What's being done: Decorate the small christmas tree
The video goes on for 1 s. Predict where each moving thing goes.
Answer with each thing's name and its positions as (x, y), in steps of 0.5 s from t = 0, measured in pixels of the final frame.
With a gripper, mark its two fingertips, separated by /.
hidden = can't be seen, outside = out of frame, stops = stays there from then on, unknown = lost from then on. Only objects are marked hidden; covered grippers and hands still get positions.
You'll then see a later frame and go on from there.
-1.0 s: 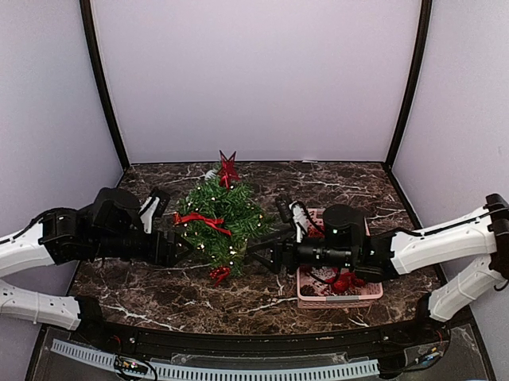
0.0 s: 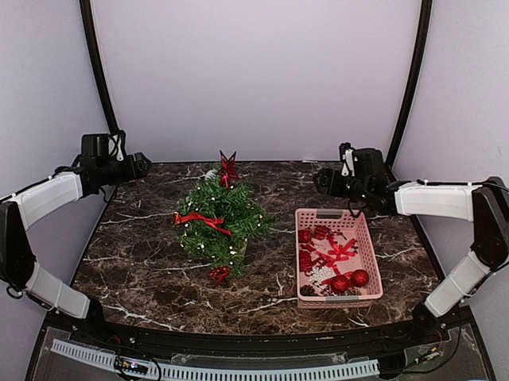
robot's left gripper: (129, 169)/(150, 163) (99, 217)/(120, 209) (98, 209)/(122, 203)
robot's right gripper: (315, 178)/(337, 182) (377, 191)/(399, 197) (397, 202)/(420, 209)

